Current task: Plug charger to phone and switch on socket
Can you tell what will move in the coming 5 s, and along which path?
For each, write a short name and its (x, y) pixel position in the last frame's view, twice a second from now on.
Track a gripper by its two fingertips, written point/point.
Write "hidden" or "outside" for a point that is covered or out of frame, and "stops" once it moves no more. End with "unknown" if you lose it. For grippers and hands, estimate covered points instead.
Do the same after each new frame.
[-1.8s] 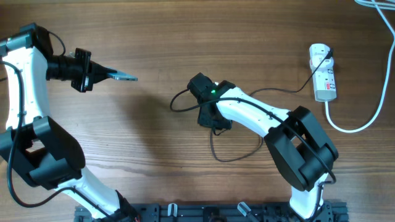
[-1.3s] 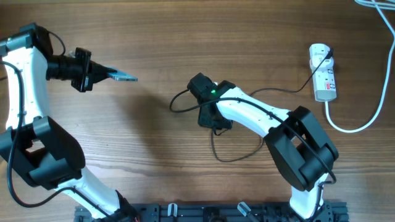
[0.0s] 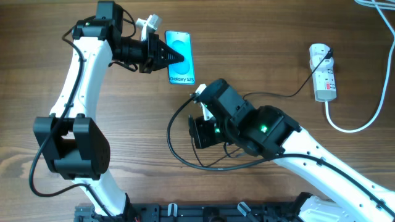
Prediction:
blue Galaxy phone: (180, 57) (193, 64) (201, 69) (201, 69) (176, 67) (141, 75) (122, 84) (115, 86) stops
black charger cable: (246, 123) (244, 118) (248, 114) (243, 107) (241, 107) (239, 107) (238, 107) (238, 107) (238, 107) (239, 109) (243, 112)
robot's left gripper: (182, 59)/(182, 59) (196, 68)/(196, 68) (202, 71)/(202, 71) (203, 71)/(203, 71) (178, 68)/(178, 67) (141, 74)/(141, 74) (118, 82)/(118, 82) (113, 84)/(114, 83) stops
robot's right gripper: (192, 132)/(192, 132) (189, 124)/(189, 124) (200, 117)/(200, 117) (197, 119)/(197, 119) (185, 123)/(209, 121) (178, 99)/(211, 96) (173, 94)/(188, 94) (166, 94)/(177, 94) (171, 99)/(178, 99) (179, 102)/(182, 102) (189, 113)/(199, 112)

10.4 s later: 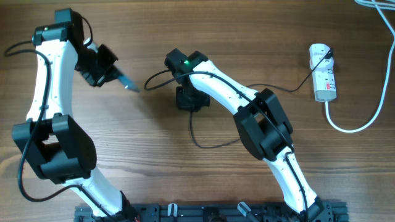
blue Galaxy phone: (121, 78) (142, 31) (165, 37) (184, 42) (184, 44) stops
black charger cable: (245, 112) (245, 110) (245, 110) (245, 108) (246, 104) stops
robot's left gripper: (122, 76)/(122, 76) (145, 31)/(145, 31) (160, 30)/(160, 30) (186, 43)/(186, 43) (188, 46)/(188, 46) stops
robot's right gripper: (191, 110)/(192, 110) (189, 104)/(189, 104) (177, 104)/(178, 103) (190, 100)/(191, 99) (194, 90)/(194, 90) (187, 94)/(188, 94) (191, 91)/(191, 91) stops

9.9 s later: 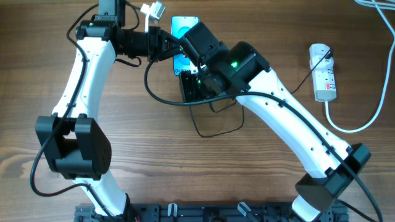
blue Galaxy phone: (186, 46) (185, 45) (183, 44) (182, 46) (180, 57) (186, 80) (187, 90) (188, 92) (188, 94) (187, 97) (185, 98)
black charger cable: (243, 104) (242, 103) (241, 102) (240, 102) (239, 106) (239, 113) (242, 116) (243, 117) stops
robot's left gripper: (188, 48)/(189, 47) (188, 48)/(188, 48) (186, 47)/(186, 47) (186, 48)/(186, 48) (180, 58)/(180, 58) (188, 82)/(188, 81) (188, 92)/(188, 92) (189, 95)/(189, 95) (189, 95)/(190, 95) (189, 99)/(189, 99) (184, 101)/(189, 99)
robot's right gripper: (189, 92)/(190, 92) (189, 90)/(189, 90) (186, 87)/(187, 87) (183, 79)/(193, 78) (182, 89)/(216, 85) (186, 88)/(220, 86) stops

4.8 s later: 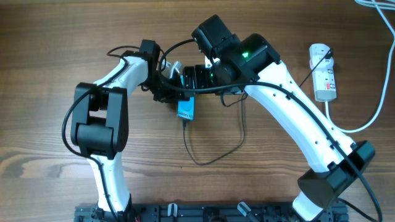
robot's left gripper: (187, 100)/(189, 99) (181, 103)/(189, 101) (175, 104)/(187, 100) (150, 107)/(176, 98) (113, 77)/(140, 59) stops
robot's right gripper: (187, 88)/(221, 87) (188, 88)/(222, 86) (194, 87)/(228, 85) (245, 66)/(279, 72) (329, 43)/(360, 62) (369, 45)/outside (356, 62)/(382, 81) (339, 69)/(362, 88) (335, 72)/(357, 90) (333, 70)/(354, 89) (330, 71)/(351, 89)

